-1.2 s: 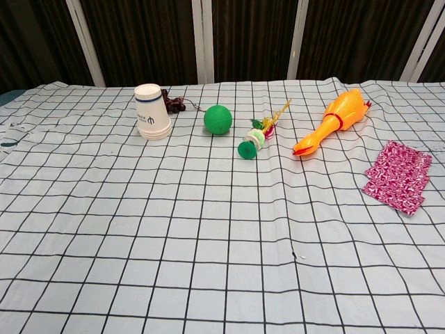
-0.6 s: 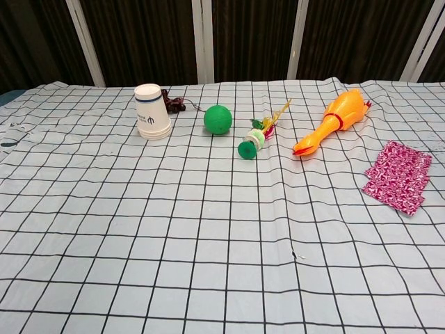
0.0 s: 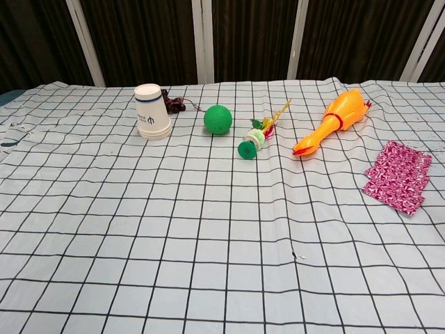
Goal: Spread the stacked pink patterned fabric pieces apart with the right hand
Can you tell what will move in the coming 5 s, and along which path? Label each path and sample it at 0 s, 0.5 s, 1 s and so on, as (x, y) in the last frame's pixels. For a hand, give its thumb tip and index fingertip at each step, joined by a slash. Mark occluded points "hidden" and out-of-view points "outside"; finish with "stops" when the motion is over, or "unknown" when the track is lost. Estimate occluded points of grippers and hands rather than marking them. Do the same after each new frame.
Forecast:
pink patterned fabric piece: (393, 196) (393, 196) (393, 196) (393, 196) (391, 199) (384, 207) (374, 214) stops
pink patterned fabric piece: (395, 193) (395, 193) (395, 193) (395, 193) (395, 193) (395, 193) (395, 193) (395, 193) (395, 193) (390, 193) (373, 189)
right robot hand: outside (444, 184)/(428, 138) (444, 208)/(404, 169) (442, 220)/(392, 185) (436, 230)/(387, 196) (429, 238)/(379, 205) (421, 238)/(368, 204) (433, 212)/(384, 179) (440, 219)/(394, 189) (431, 221)/(388, 194) (410, 218)/(370, 191)

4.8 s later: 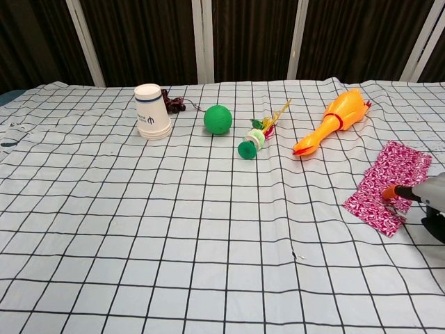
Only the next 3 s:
pink patterned fabric piece: (386, 193) (359, 185) (331, 175) (316, 168) stops
right robot hand: (424, 222)/(383, 195) (393, 213)/(354, 187) (363, 202)/(332, 178) (347, 187)/(317, 166) (364, 167)/(331, 140) (426, 171)/(384, 120) outside

